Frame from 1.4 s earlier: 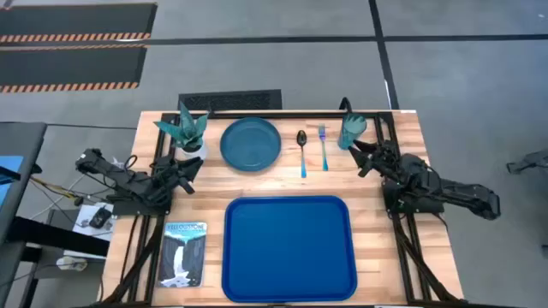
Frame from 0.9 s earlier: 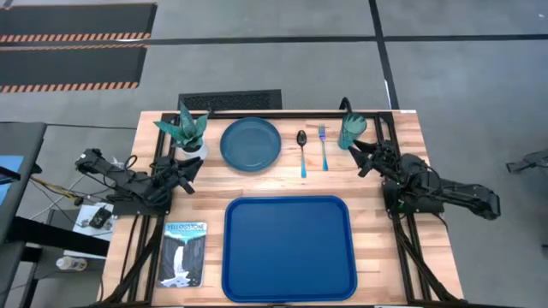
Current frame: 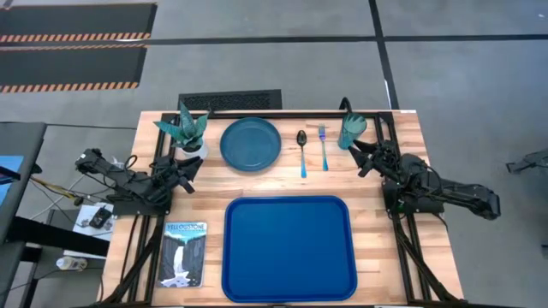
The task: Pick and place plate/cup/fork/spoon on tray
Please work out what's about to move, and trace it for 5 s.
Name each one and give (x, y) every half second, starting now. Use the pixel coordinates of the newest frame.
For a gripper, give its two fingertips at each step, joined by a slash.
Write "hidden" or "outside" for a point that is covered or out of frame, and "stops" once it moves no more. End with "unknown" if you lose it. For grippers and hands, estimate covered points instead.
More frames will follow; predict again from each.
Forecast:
robot's left gripper: (201, 158)/(203, 161) (200, 157)/(201, 158) (202, 160)/(203, 160) (200, 165)/(197, 165) (208, 145)/(207, 145) (203, 122)/(203, 123) (235, 127)/(237, 129) (285, 144)/(291, 151) (309, 155)/(316, 162) (304, 146)/(311, 153) (302, 146)/(310, 153)
robot's right gripper: (348, 147)/(353, 141) (348, 147)/(353, 141) (348, 147)/(352, 143) (349, 146)/(350, 145) (400, 132)/(391, 123) (429, 106)/(420, 97) (387, 105)/(398, 102) (380, 124)/(394, 122) (378, 122)/(393, 121) (363, 124)/(375, 126) (364, 123)/(373, 124)

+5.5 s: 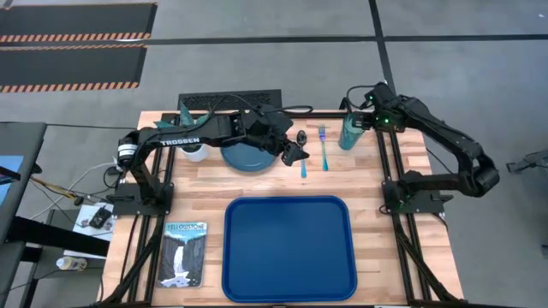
teal translucent cup: (351, 132) (347, 133) (341, 133) (331, 135) (324, 143) (311, 144) (295, 142) (292, 148) (288, 155) (273, 174) (258, 194)
robot's left gripper: (300, 148)/(308, 155) (300, 148)/(308, 156) (300, 146)/(308, 155) (295, 133)/(305, 138) (295, 126)/(305, 132) (289, 130)/(299, 137) (283, 133)/(292, 142) (285, 139)/(285, 139) (282, 144)/(282, 144) (272, 156)/(272, 156) (254, 182)/(254, 182)
robot's right gripper: (363, 125)/(372, 126) (359, 129)/(363, 129) (352, 131)/(352, 131) (343, 126)/(343, 126) (334, 135)/(334, 135) (315, 134)/(315, 134) (301, 133)/(301, 132) (294, 138)/(295, 137) (292, 147)/(295, 142) (308, 159)/(311, 149) (341, 158)/(341, 148)

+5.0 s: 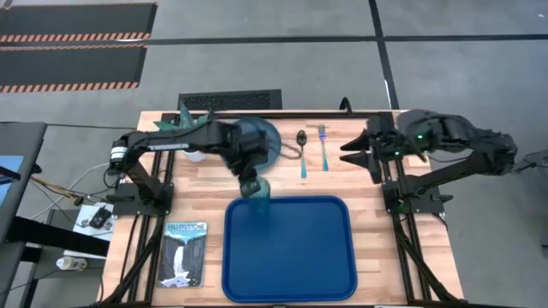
teal translucent cup: (258, 194) (243, 211) (241, 220) (245, 221) (243, 217) (242, 214) (242, 210) stops
robot's left gripper: (254, 182)/(254, 182) (235, 199)/(235, 199) (239, 202)/(239, 202) (243, 208)/(243, 208) (242, 208)/(242, 208) (241, 201)/(241, 201) (243, 195)/(243, 195) (240, 192)/(243, 198) (238, 190)/(241, 198) (232, 180)/(238, 190) (205, 152)/(217, 157)
robot's right gripper: (341, 158)/(341, 148) (347, 158)/(347, 149) (341, 162)/(342, 153) (340, 163)/(341, 154) (340, 163)/(341, 154) (340, 163)/(341, 154) (340, 163)/(341, 154) (340, 163)/(341, 154) (340, 163)/(341, 154) (332, 156)/(335, 149) (287, 133)/(295, 131)

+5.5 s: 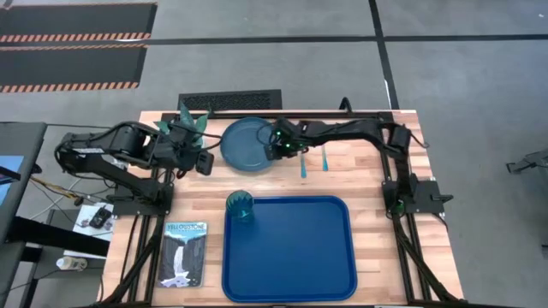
teal round plate: (250, 144) (247, 138) (243, 146) (243, 146) (243, 146) (241, 146) (248, 136) (255, 124) (252, 132) (250, 138) (247, 153)
robot's left gripper: (200, 150)/(212, 154) (199, 149)/(211, 153) (198, 150)/(210, 155) (197, 151)/(209, 156) (197, 151)/(209, 156) (197, 148)/(209, 154) (204, 144)/(216, 148) (212, 131)/(223, 134) (222, 133)/(230, 135) (221, 136)/(223, 136) (216, 145)/(217, 145)
robot's right gripper: (271, 156)/(279, 155) (268, 155)/(272, 156) (270, 151)/(275, 151) (265, 146)/(275, 147) (268, 154)/(269, 154) (269, 146)/(270, 146) (278, 135)/(278, 135) (292, 117)/(292, 117) (282, 129)/(283, 129) (285, 125)/(286, 125) (293, 130)/(296, 128)

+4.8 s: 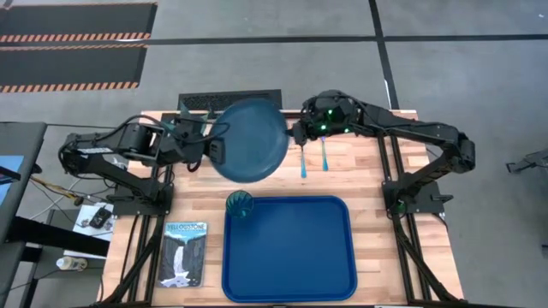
teal round plate: (249, 140) (244, 172) (225, 246) (225, 283) (241, 270) (247, 265) (250, 262) (252, 260) (254, 259) (256, 259) (260, 259)
robot's left gripper: (220, 140)/(221, 140) (216, 163)/(216, 163) (189, 267)/(190, 267) (205, 269)/(205, 270) (217, 265)/(218, 266) (222, 259)/(223, 259) (224, 257)/(230, 257) (225, 252)/(237, 253) (226, 249)/(240, 250) stops
robot's right gripper: (287, 128)/(288, 128) (313, 122)/(316, 120) (331, 118)/(334, 116) (328, 120)/(331, 117) (329, 121)/(332, 118) (328, 123)/(331, 120) stops

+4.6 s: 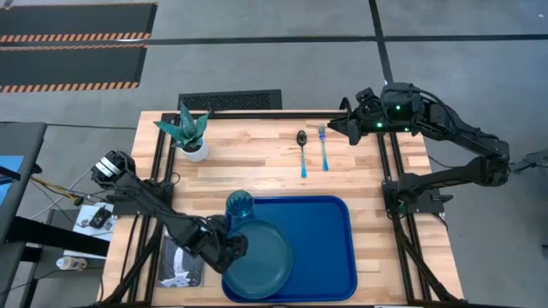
robot's left gripper: (227, 247)/(242, 248) (225, 245)/(240, 247) (218, 250)/(233, 251) (218, 199)/(225, 196) (220, 181)/(229, 179) (220, 179)/(229, 176) (219, 178)/(228, 176) (219, 178)/(228, 175) (219, 175)/(228, 173) (220, 171)/(230, 168) (229, 156)/(239, 152)
robot's right gripper: (328, 125)/(330, 122) (329, 128)/(332, 125) (315, 150)/(318, 145) (304, 154)/(310, 149) (294, 155)/(302, 152) (296, 158)/(302, 156) (294, 162)/(302, 159) (296, 155)/(304, 151) (300, 162)/(305, 160) stops

